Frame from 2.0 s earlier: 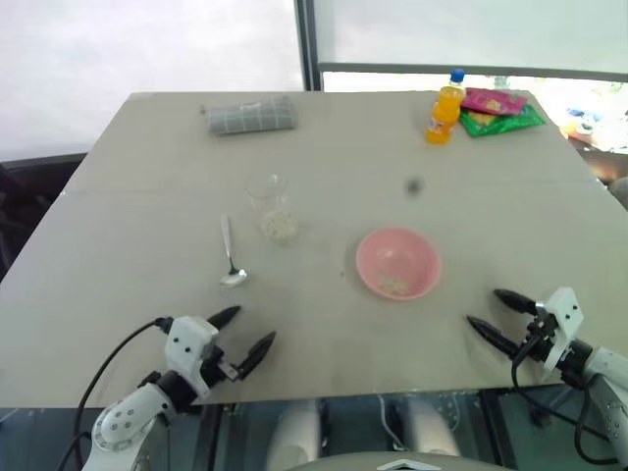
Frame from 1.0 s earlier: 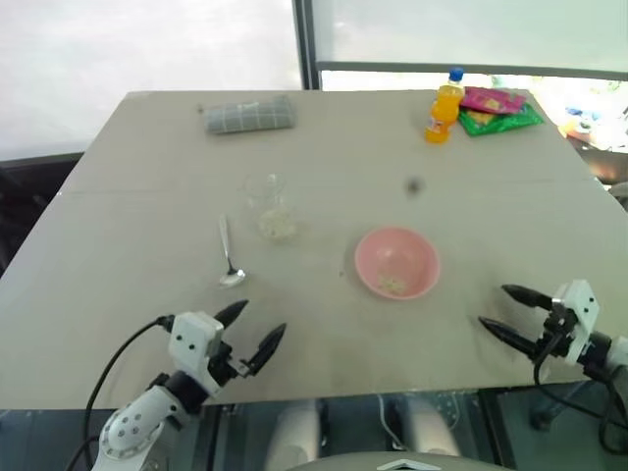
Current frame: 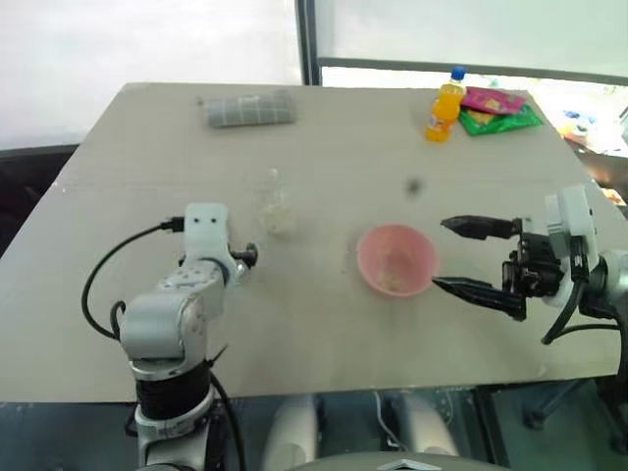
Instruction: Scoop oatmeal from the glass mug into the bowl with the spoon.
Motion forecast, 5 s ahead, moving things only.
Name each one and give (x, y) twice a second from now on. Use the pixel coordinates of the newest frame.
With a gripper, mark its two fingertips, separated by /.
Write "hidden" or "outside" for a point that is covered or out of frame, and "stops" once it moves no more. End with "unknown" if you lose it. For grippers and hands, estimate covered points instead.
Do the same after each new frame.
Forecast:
metal spoon: (230, 253) hidden hidden (157, 157) (339, 147) (360, 159) (363, 157) (425, 146) (430, 150) (434, 155) (433, 155)
left gripper: (199, 245)/(252, 244) (210, 245)/(234, 244) (192, 209)/(199, 209) (154, 164)/(163, 163) (331, 150)/(338, 155) (346, 167)/(352, 173) (332, 155)/(362, 188) (213, 186)/(258, 200) (198, 180)/(235, 190) (228, 197)/(259, 211) (247, 211)/(277, 226)
right gripper: (441, 223)/(432, 280) (444, 223)/(432, 277) (441, 206)/(428, 256) (438, 185)/(424, 231) (390, 98)/(364, 112) (365, 109)/(350, 113) (376, 103)/(369, 105) (450, 98)/(444, 100) (456, 104)/(450, 107) (458, 112)/(452, 115) (458, 111)/(452, 113)

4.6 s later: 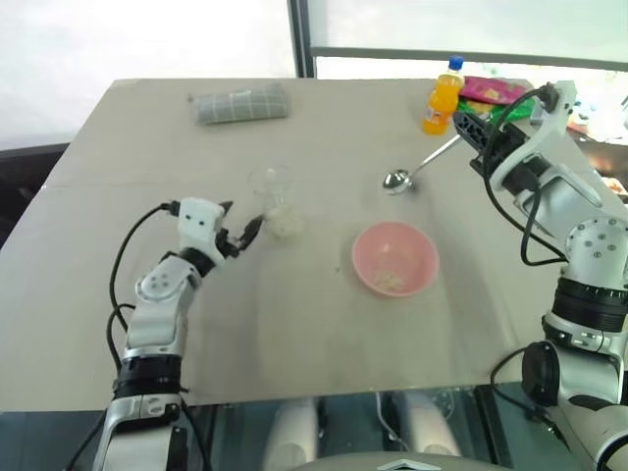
metal spoon: (434, 155) (433, 155) (433, 155) (431, 157) (430, 159) (431, 160) (434, 159) (433, 152) (431, 140) (429, 129) (385, 127)
clear glass mug: (277, 202) (282, 203) (287, 203) (292, 201) (298, 200) (301, 198) (304, 197) (306, 196) (307, 194) (309, 193) (318, 193)
spoonful of oatmeal: (284, 222) (288, 222) (293, 222) (298, 221) (304, 220) (306, 219) (309, 219) (310, 218) (309, 215) (308, 213) (315, 213)
left gripper: (233, 202)/(264, 215) (251, 214)/(280, 229) (264, 222)/(291, 239) (255, 220)/(283, 236) (246, 218)/(275, 233) (250, 195)/(277, 211) (263, 175)/(290, 191) (273, 173)/(287, 185) (278, 171)/(288, 181) (282, 169)/(288, 176) (293, 165)/(299, 172)
right gripper: (458, 112)/(452, 115) (458, 111)/(452, 113) (457, 111)/(451, 113) (456, 114)/(450, 116) (455, 117)/(449, 119) (456, 118)/(450, 121) (460, 119)/(454, 121) (461, 110)/(455, 112) (462, 96)/(456, 98) (463, 81)/(457, 83) (405, 76)/(398, 78)

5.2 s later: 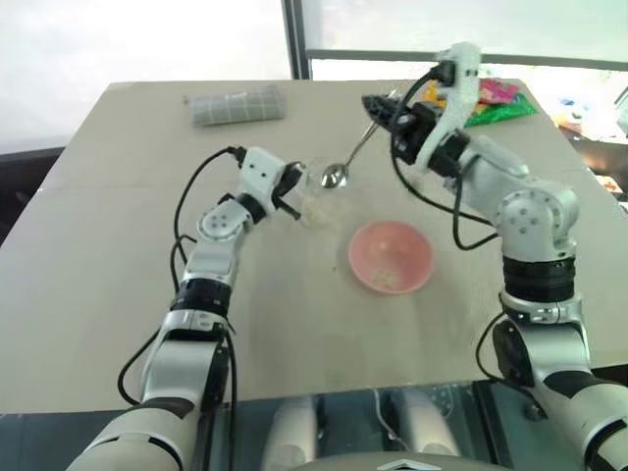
metal spoon: (358, 144) (338, 183) (351, 171) (365, 162) (372, 159) (375, 161) (375, 166) (376, 163) (387, 163) (410, 176) (424, 198)
clear glass mug: (321, 193) (327, 194) (328, 196) (331, 197) stops
spoonful of oatmeal: (317, 213) (321, 215) (325, 201) (331, 189) (333, 181) (333, 177) (332, 175) (332, 169) (341, 169) (364, 182) (382, 216)
left gripper: (297, 163)/(302, 170) (305, 164)/(309, 171) (306, 166)/(311, 173) (307, 169)/(312, 176) (307, 170)/(312, 178) (308, 171)/(313, 179) stops
right gripper: (369, 95)/(362, 98) (336, 142)/(329, 146) (364, 126)/(357, 130) (388, 114)/(381, 117) (403, 114)/(396, 117) (412, 121)/(405, 124) (414, 134)/(408, 137) (415, 134)/(410, 137) (427, 133)/(421, 136) (451, 147)/(445, 149) (453, 162)/(447, 164)

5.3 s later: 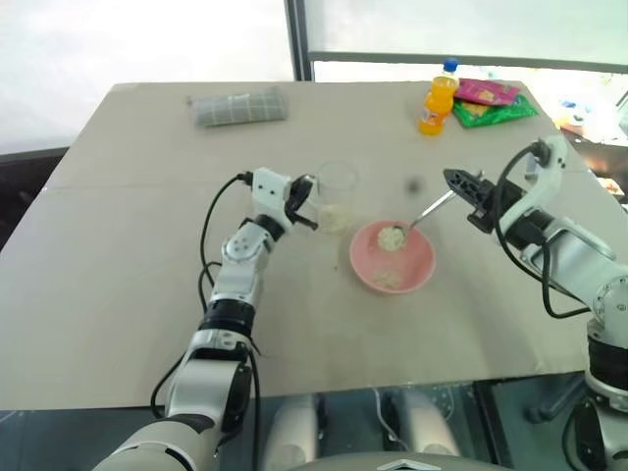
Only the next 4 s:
metal spoon: (429, 211) (414, 222) (411, 213) (413, 115) (384, 148) (363, 176) (348, 193) stops
spoonful of oatmeal: (391, 238) (391, 268) stops
left gripper: (308, 176)/(313, 183) (309, 176)/(314, 183) (312, 178)/(318, 184) (315, 179)/(321, 185) (313, 178)/(322, 187) (311, 177)/(322, 189) (300, 185)/(318, 198) (267, 219)/(298, 240) (234, 270)/(272, 291)
right gripper: (449, 170)/(444, 172) (414, 176)/(409, 182) (410, 170)/(405, 177) (439, 59)/(432, 62) (415, 80)/(401, 81) (408, 88)/(386, 88) (419, 108)/(392, 110) (482, 190)/(459, 203) (500, 274)/(476, 298)

